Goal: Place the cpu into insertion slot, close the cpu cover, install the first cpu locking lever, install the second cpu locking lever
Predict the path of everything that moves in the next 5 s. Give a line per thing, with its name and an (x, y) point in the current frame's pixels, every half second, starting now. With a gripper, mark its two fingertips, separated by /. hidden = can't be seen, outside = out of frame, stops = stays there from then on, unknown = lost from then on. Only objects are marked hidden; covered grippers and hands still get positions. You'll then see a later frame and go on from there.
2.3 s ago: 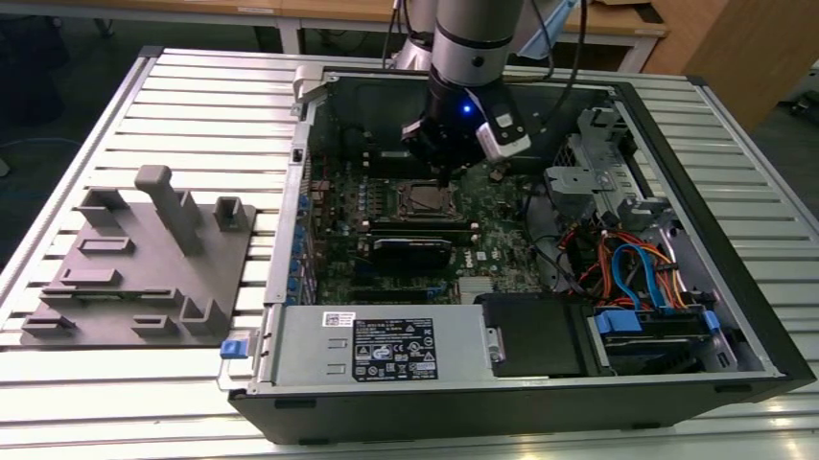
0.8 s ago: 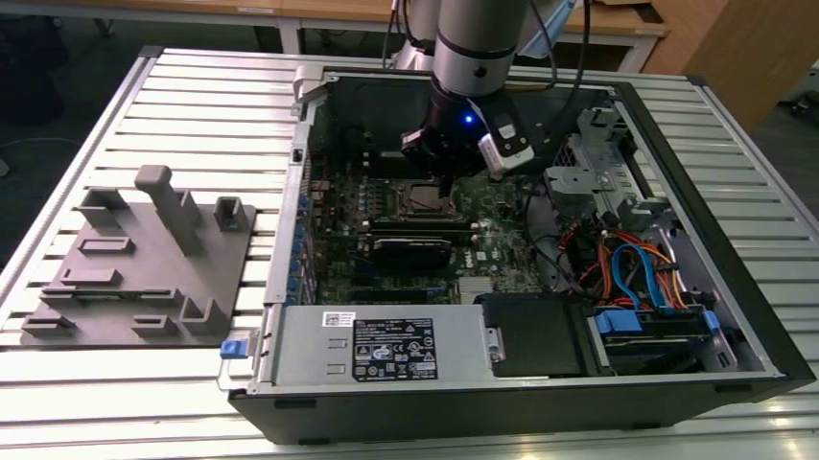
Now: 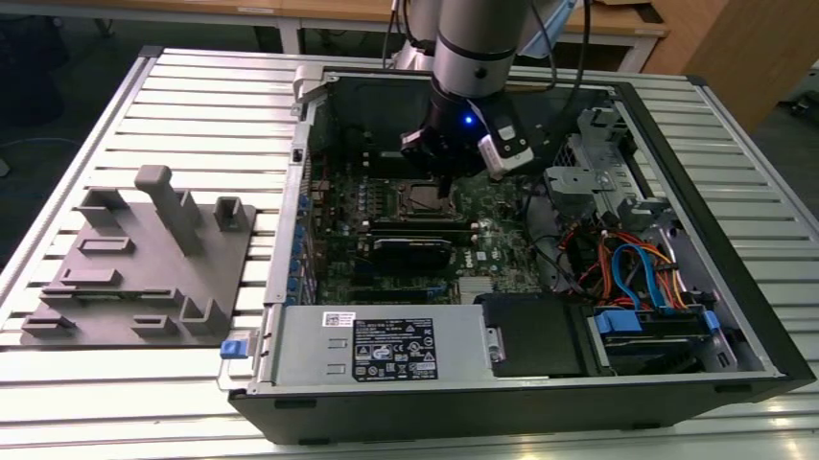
gripper: (439, 198)/(439, 198) (438, 201)/(438, 201) (439, 205)/(439, 205) (438, 208)/(437, 208) (436, 209)/(436, 209) (435, 209)/(435, 209) (435, 207)/(434, 207) (433, 209)/(433, 209) (426, 209)/(426, 209) (423, 211)/(423, 211) (420, 212)/(420, 212)

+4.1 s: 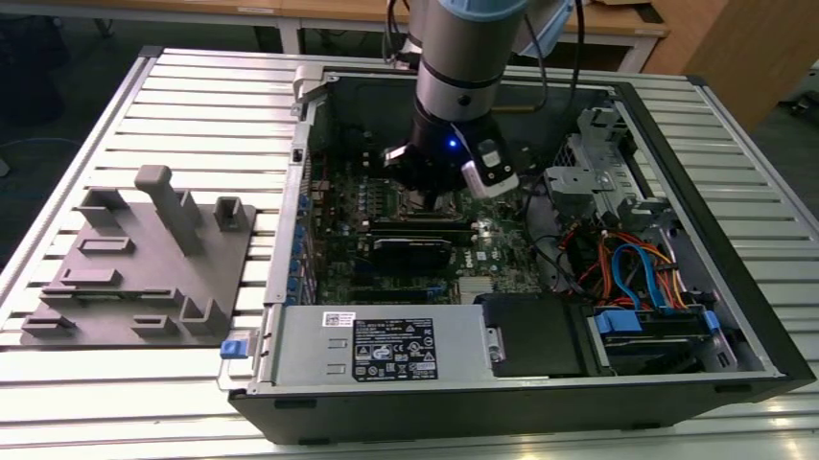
gripper: (425, 210)/(425, 210) (422, 211)/(422, 211) (419, 212)/(419, 212) (416, 214)/(416, 214) (416, 215)/(415, 215) (416, 215)/(415, 215) (416, 215)/(415, 215) (415, 215)/(415, 215) (411, 215)/(411, 215) stops

